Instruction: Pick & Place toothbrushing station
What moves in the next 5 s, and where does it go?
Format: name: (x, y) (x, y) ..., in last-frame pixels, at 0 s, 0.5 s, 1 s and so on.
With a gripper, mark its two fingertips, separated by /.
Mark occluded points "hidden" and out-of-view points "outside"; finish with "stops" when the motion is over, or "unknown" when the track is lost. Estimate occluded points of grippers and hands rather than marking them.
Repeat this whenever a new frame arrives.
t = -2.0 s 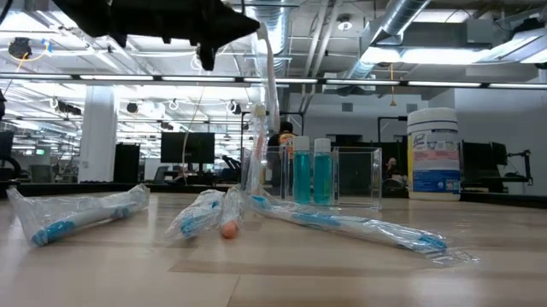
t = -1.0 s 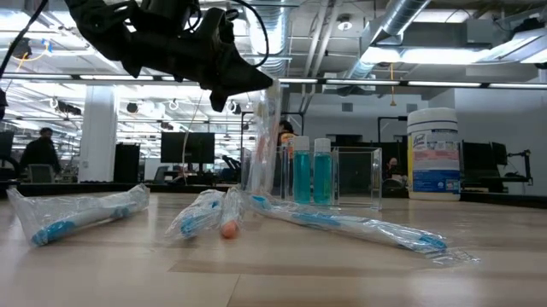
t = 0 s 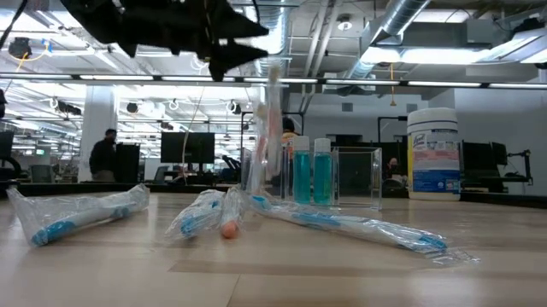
wrapped orange toothbrush: (273, 121) (274, 150) stops
wrapped orange toothbrush: (232, 213) (232, 213) (232, 213) (232, 213) (232, 213) (223, 211) (212, 208) (178, 204) (119, 201) (108, 207) (108, 207)
wrapped blue toothbrush: (82, 216) (82, 216) (82, 216) (82, 216) (82, 216) (79, 216) (76, 216) (60, 215) (28, 214) (19, 216) (19, 216)
wrapped blue toothbrush: (198, 215) (198, 215) (198, 215) (198, 215) (198, 215) (187, 216) (174, 218) (136, 219) (72, 219) (62, 217) (62, 217)
wrapped blue toothbrush: (350, 226) (350, 226) (350, 226) (350, 226) (350, 226) (352, 225) (354, 224) (328, 221) (270, 215) (265, 211) (265, 211)
robot's left gripper: (269, 53)/(269, 33) (264, 46)/(264, 26) (221, 68)/(228, 35) (231, 124)/(249, 97) (241, 168)/(262, 142) (252, 185)/(269, 162) (243, 203)/(250, 196) (200, 225)/(204, 221) (134, 217)/(135, 217) (176, 168)/(190, 151) (178, 136)/(193, 113)

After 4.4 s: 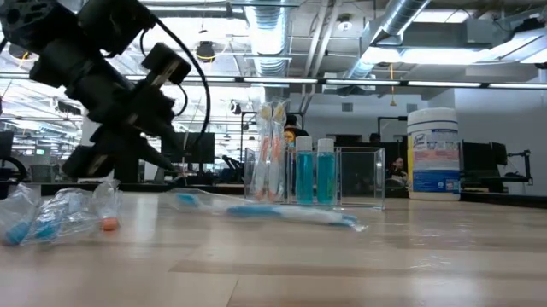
wrapped orange toothbrush: (108, 207) (108, 207) (108, 207) (108, 207) (109, 208) (157, 189) (208, 156) (229, 80) (235, 51) (261, 50) (265, 67)
robot's left gripper: (174, 171)/(184, 159) (182, 144)/(199, 119) (106, 163)/(122, 150) (94, 189)/(119, 175) (104, 204)/(127, 192) (132, 193)/(133, 192) (224, 101)/(224, 101) (218, 17)/(218, 17) outside outside (256, 5)/(256, 5)

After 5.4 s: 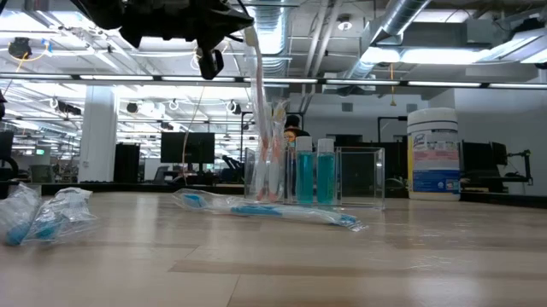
wrapped orange toothbrush: (260, 84) (259, 86) (259, 93) (261, 109) (264, 118) (266, 128) (268, 136) stops
robot's left gripper: (253, 23)/(253, 23) (253, 23)/(253, 23) (252, 26)/(252, 26) (260, 55)/(260, 55) (268, 78)/(268, 78) (271, 79)/(271, 75) (274, 87)/(273, 53) (272, 65)/(269, 32) outside outside outside

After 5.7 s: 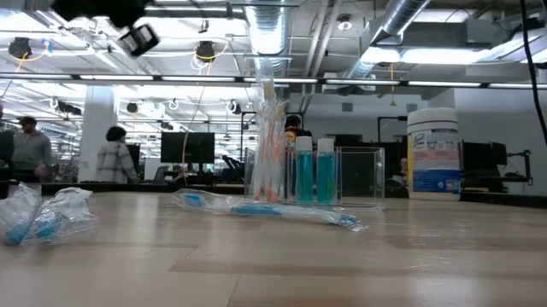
wrapped blue toothbrush: (19, 216) (19, 216) (19, 216) (19, 216) (19, 216) (46, 184) (73, 153) (98, 76) (116, 30) (144, 18) hidden
wrapped blue toothbrush: (61, 216) (61, 216) (61, 216) (61, 216) (61, 216) (106, 211) (152, 207) (179, 204) stops
robot's left gripper: outside (75, 70)/(59, 59) (46, 131)/(2, 118) (38, 179)/outside (42, 193)/(3, 192) (47, 204)/(11, 204) (34, 210)/(27, 210) (13, 118)/(10, 116) (150, 4)/(150, 2) (145, 41)/(145, 40) outside

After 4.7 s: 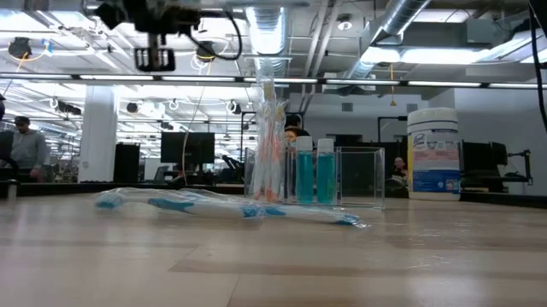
robot's left gripper: (177, 7)/(177, 5) outside outside outside outside outside outside outside outside outside outside

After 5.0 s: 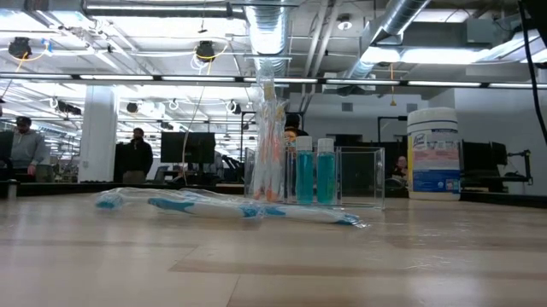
wrapped blue toothbrush: hidden hidden hidden hidden hidden hidden hidden hidden (348, 50) (352, 61) (356, 72)
robot's left gripper: outside outside outside outside outside outside outside outside (358, 11)/(358, 10) (357, 32)/(357, 31) (365, 23)/(365, 23)

